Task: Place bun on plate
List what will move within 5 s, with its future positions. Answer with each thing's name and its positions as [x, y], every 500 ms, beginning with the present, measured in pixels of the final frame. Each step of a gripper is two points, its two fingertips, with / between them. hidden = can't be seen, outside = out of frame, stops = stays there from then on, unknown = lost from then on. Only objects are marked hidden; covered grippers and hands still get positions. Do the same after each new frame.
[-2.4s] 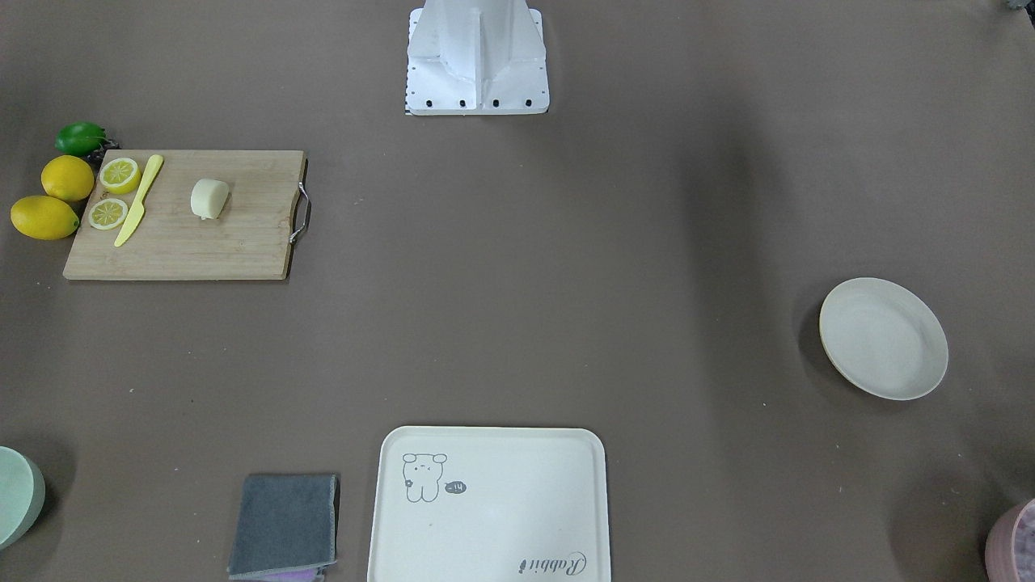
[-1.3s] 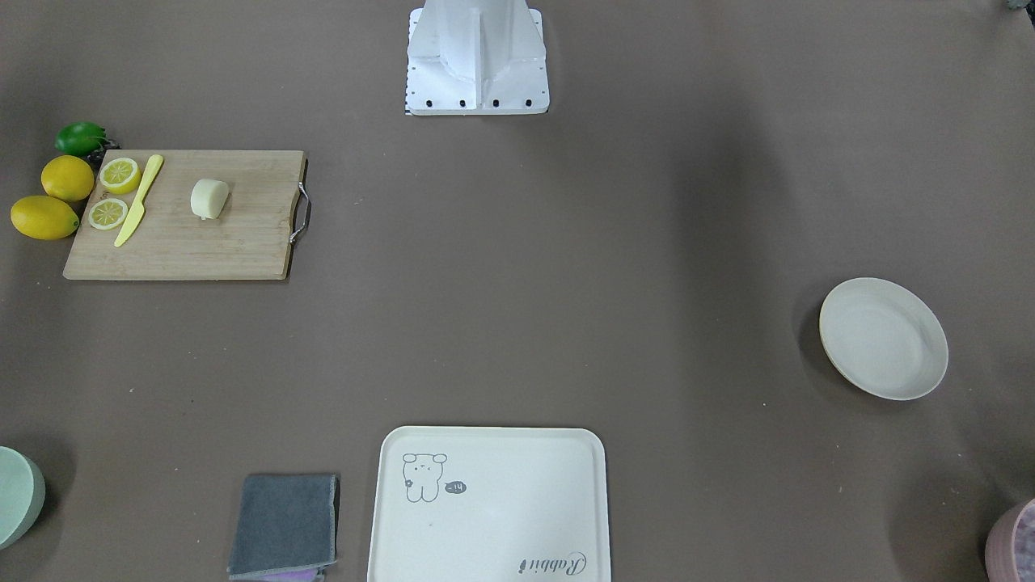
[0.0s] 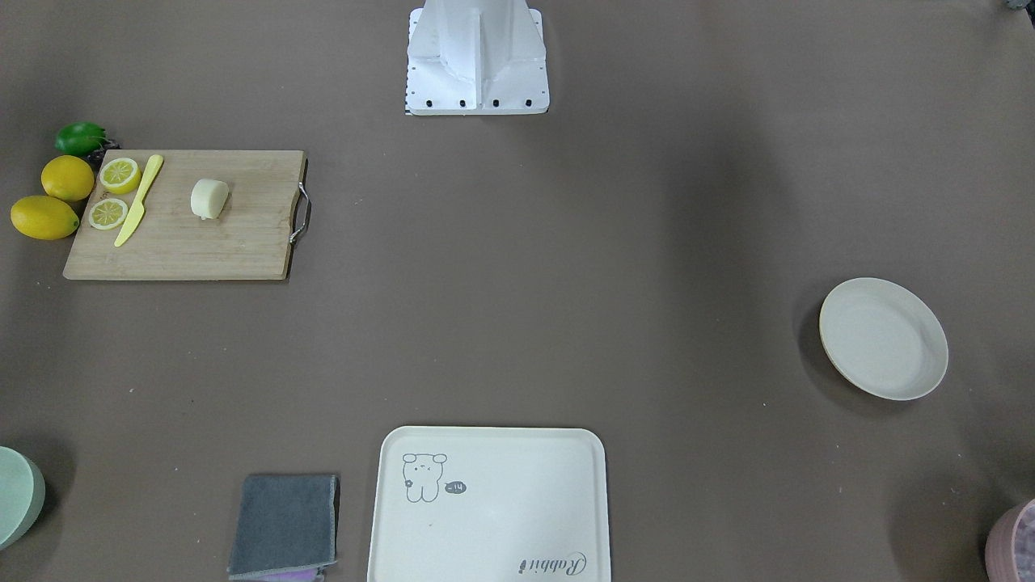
round white plate: [883, 338] [883, 338] [883, 338] [883, 338] [883, 338] [883, 338] [882, 336] [882, 334] [845, 358] [743, 352] [603, 311]
robot's left gripper: outside outside outside [1008, 316]/[952, 304] [966, 329]/[916, 318] [958, 329]/[920, 322] [952, 334]/[924, 329] [937, 339]/[934, 338] [906, 360]/[903, 360] [739, 337]/[736, 337] [587, 285]/[585, 286]
robot's right gripper: outside outside outside [1, 215]/outside stops

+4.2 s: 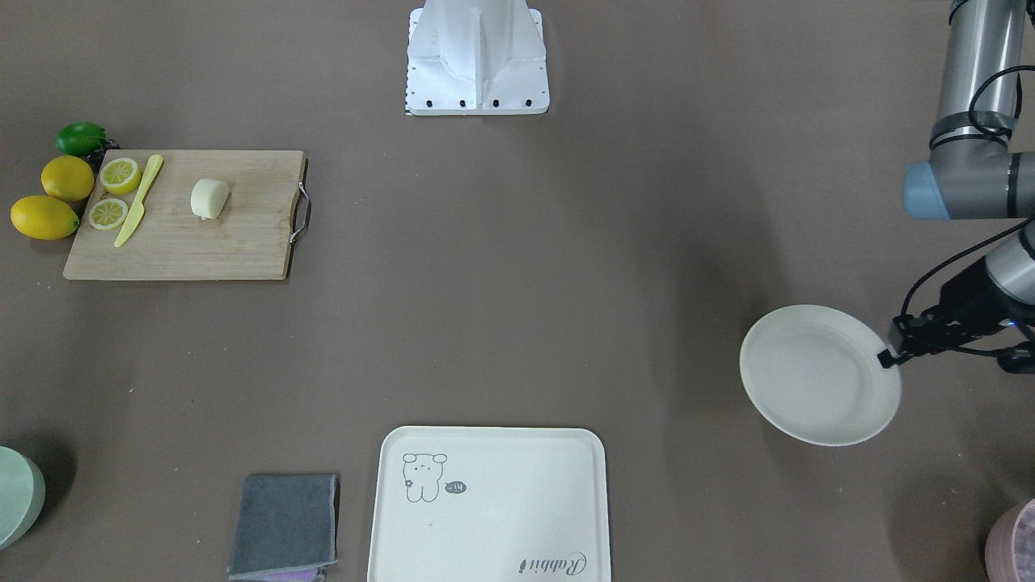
round white plate: [820, 375] [680, 334] [539, 292] [461, 269] stops
robot's left gripper: [850, 357]/[848, 357] [660, 311]/[657, 311] [552, 269]/[550, 269] [529, 248]/[515, 247] [563, 246]/[518, 243] [723, 269]/[662, 268] [954, 267]/[883, 259] [985, 261]/[914, 252] stops
robot's right gripper: [1, 214]/outside [1, 215]/outside [2, 215]/outside [2, 215]/outside [30, 216]/outside [135, 221]/[67, 226] [219, 203]/[158, 205] [228, 181]/[174, 179] [234, 183]/[183, 179] [240, 185]/[204, 181] [238, 184]/[216, 182]

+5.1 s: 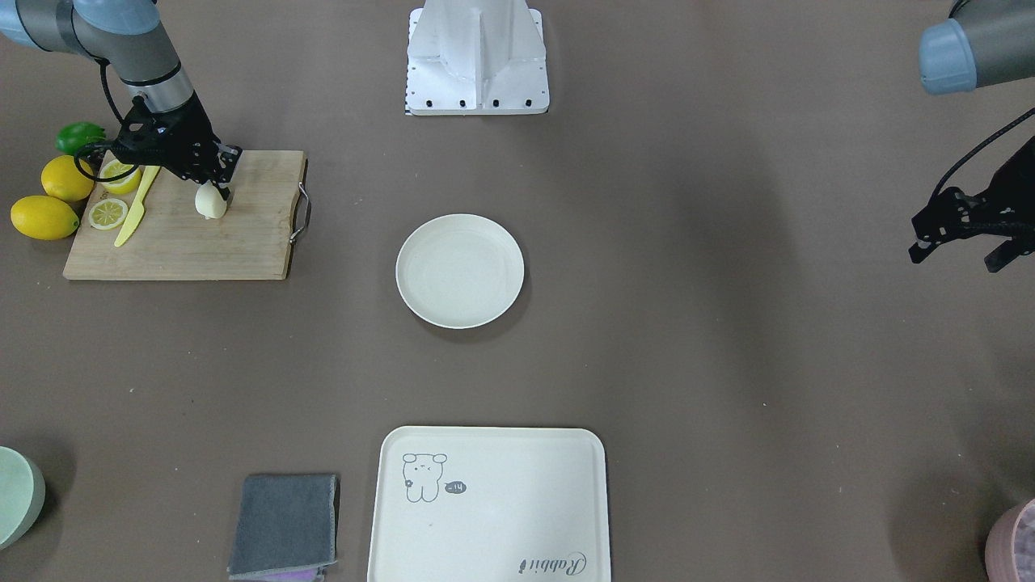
pale steamed bun: [210, 199] [289, 217] [368, 235] [458, 262] [474, 264] stops
robot's left gripper: [985, 267]/[914, 257] [1006, 266]/[937, 260] outside/[983, 257] outside/[986, 257] outside/[985, 258] outside/[992, 255] outside outside stops
robot's right gripper: [237, 184]/[221, 183] [290, 197]/[283, 196] [401, 227]/[393, 227] [478, 251]/[460, 250] [501, 249]/[452, 248] [496, 258]/[440, 258] [447, 279]/[385, 281] [265, 283]/[185, 293] outside outside outside

